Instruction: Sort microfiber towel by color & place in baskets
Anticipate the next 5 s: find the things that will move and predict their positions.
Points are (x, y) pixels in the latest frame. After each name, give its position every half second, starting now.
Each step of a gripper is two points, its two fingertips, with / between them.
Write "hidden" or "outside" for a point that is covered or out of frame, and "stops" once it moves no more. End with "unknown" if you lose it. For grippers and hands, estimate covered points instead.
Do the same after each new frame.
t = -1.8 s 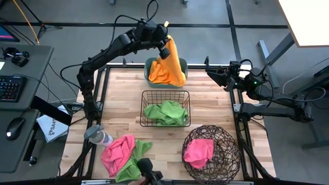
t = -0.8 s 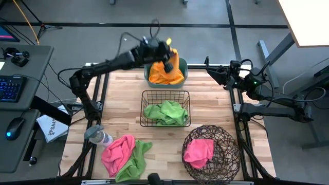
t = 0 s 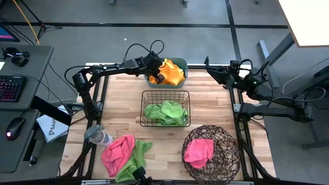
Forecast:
pink microfiber towel: (117, 154) (117, 154) (117, 154) (117, 154) (117, 154) (117, 154) (134, 138) (155, 125) (178, 139) (196, 150) (200, 151)
robot's left gripper: (159, 71)/(159, 71) (154, 66)/(157, 70) (157, 88)/(161, 94) (128, 152)/(130, 162) (126, 146)/(131, 154) (127, 148)/(130, 152) (132, 133)/(132, 133) (172, 113)/(172, 113) (212, 134)/(212, 134) (215, 148)/(215, 148) (218, 141)/(217, 149)
robot's right gripper: (208, 70)/(206, 68) (207, 71)/(206, 69) (205, 78)/(203, 76) (204, 85)/(202, 83) (203, 86)/(201, 83) (203, 87)/(201, 84) (203, 85)/(201, 82) (213, 74)/(209, 71) (223, 68)/(219, 65) stops

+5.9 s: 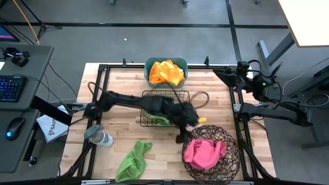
green microfiber towel: (133, 162) (133, 162) (133, 162) (132, 162) (147, 139) (168, 111) (172, 105) (170, 108) (169, 109) stops
robot's left gripper: (195, 129)/(194, 139) (160, 127)/(163, 136) (130, 157)/(132, 164) (131, 155)/(132, 163) (139, 149)/(139, 149) (168, 94)/(168, 94) (161, 105)/(161, 105) (159, 105)/(160, 110) (151, 95)/(153, 102) (130, 90)/(130, 90) (125, 92)/(125, 92)
robot's right gripper: (217, 73)/(214, 70) (212, 79)/(210, 76) (210, 81)/(208, 79) (209, 82)/(207, 80) (209, 82)/(207, 80) (209, 74)/(209, 73) (209, 74)/(209, 73) (209, 75)/(208, 74) (209, 75)/(209, 74) (208, 77)/(208, 75) (208, 85)/(208, 85)

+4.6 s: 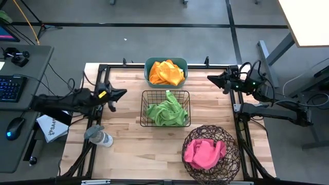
robot's left gripper: (128, 90)/(128, 90) (126, 94)/(126, 94) (129, 100)/(129, 100) (129, 100)/(129, 100) (129, 100)/(129, 100) (129, 99)/(129, 99) (129, 99)/(129, 99) (129, 101)/(129, 101) (129, 105)/(129, 105) stops
robot's right gripper: (208, 77)/(208, 76) (209, 87)/(209, 87) (216, 94)/(216, 94) (210, 97)/(210, 97) (205, 99)/(205, 99) (208, 104)/(208, 104) (207, 107)/(207, 107) stops

